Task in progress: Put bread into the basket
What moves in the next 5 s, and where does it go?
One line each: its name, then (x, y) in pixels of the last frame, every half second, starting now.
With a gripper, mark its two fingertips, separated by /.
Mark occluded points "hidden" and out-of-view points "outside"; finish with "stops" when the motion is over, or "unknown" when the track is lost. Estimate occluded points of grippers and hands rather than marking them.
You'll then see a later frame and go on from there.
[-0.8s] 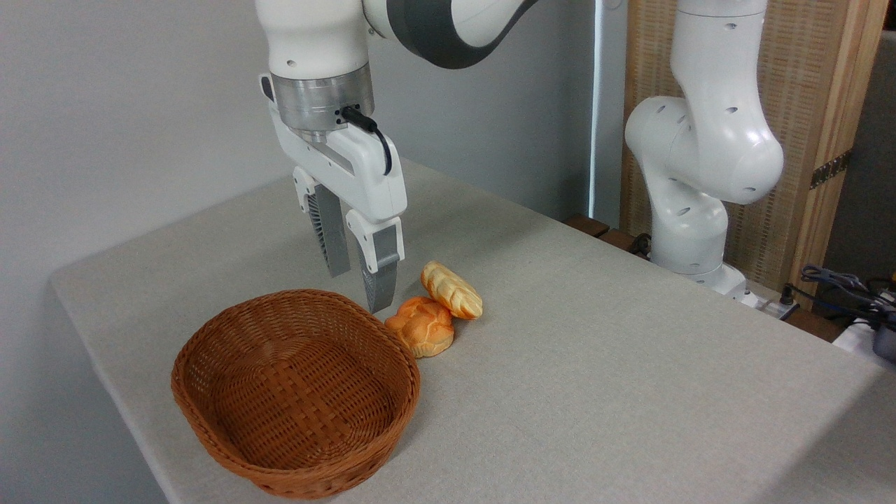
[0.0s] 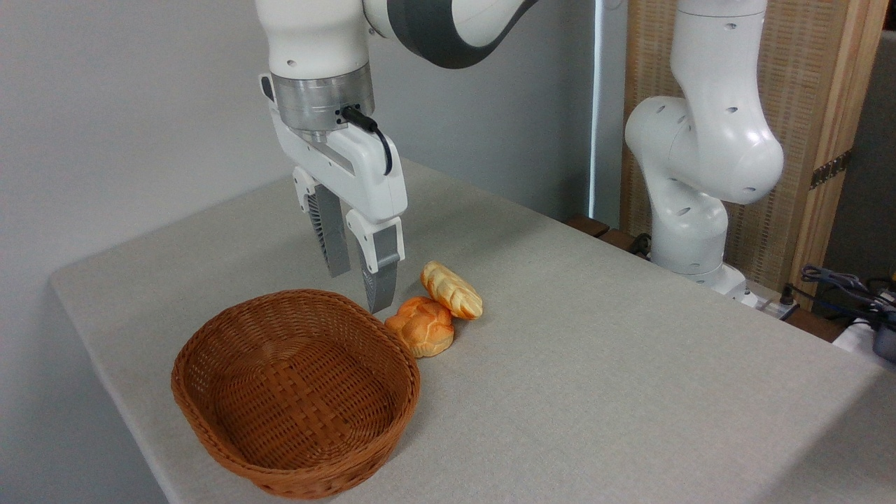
round orange bread roll: (420, 328) (420, 328) (420, 328) (420, 328) (420, 328) (420, 328) (420, 328) (420, 328) (419, 328) (417, 324) (405, 310)
robot gripper: (379, 309)/(339, 273) (379, 309)/(339, 273) (379, 309)/(339, 273) (400, 310)/(360, 275) (420, 311)/(382, 278) (441, 312)/(403, 280) (440, 329)/(407, 300) (438, 346)/(409, 316) (434, 342)/(410, 319) (429, 335)/(410, 317) (416, 322)/(398, 303)

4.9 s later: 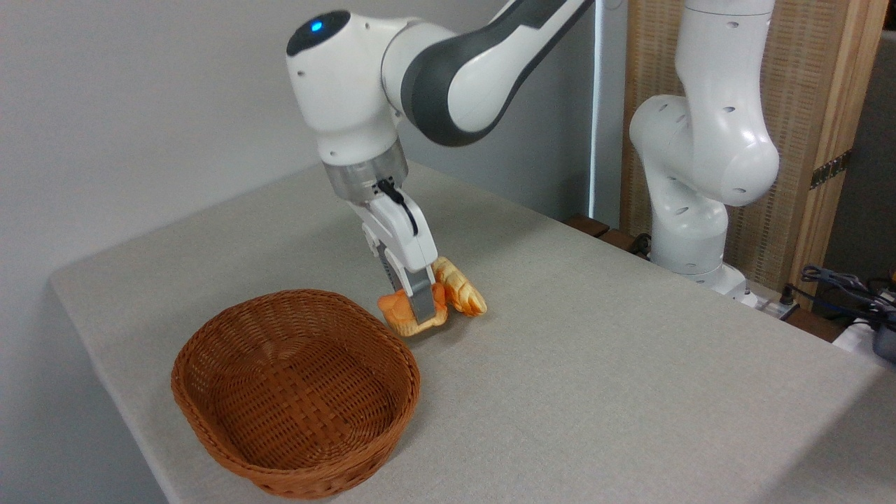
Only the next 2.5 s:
round orange bread roll: (413, 308) (371, 319) (329, 329) (323, 346) (322, 368) (319, 367)
pale oblong croissant: (456, 286) (446, 296) (435, 307) stops
robot gripper: (424, 319)/(406, 301) (385, 332)/(365, 313) (346, 346)/(325, 325) (338, 352)/(312, 323) (337, 354)/(305, 316) (337, 353)/(302, 315)

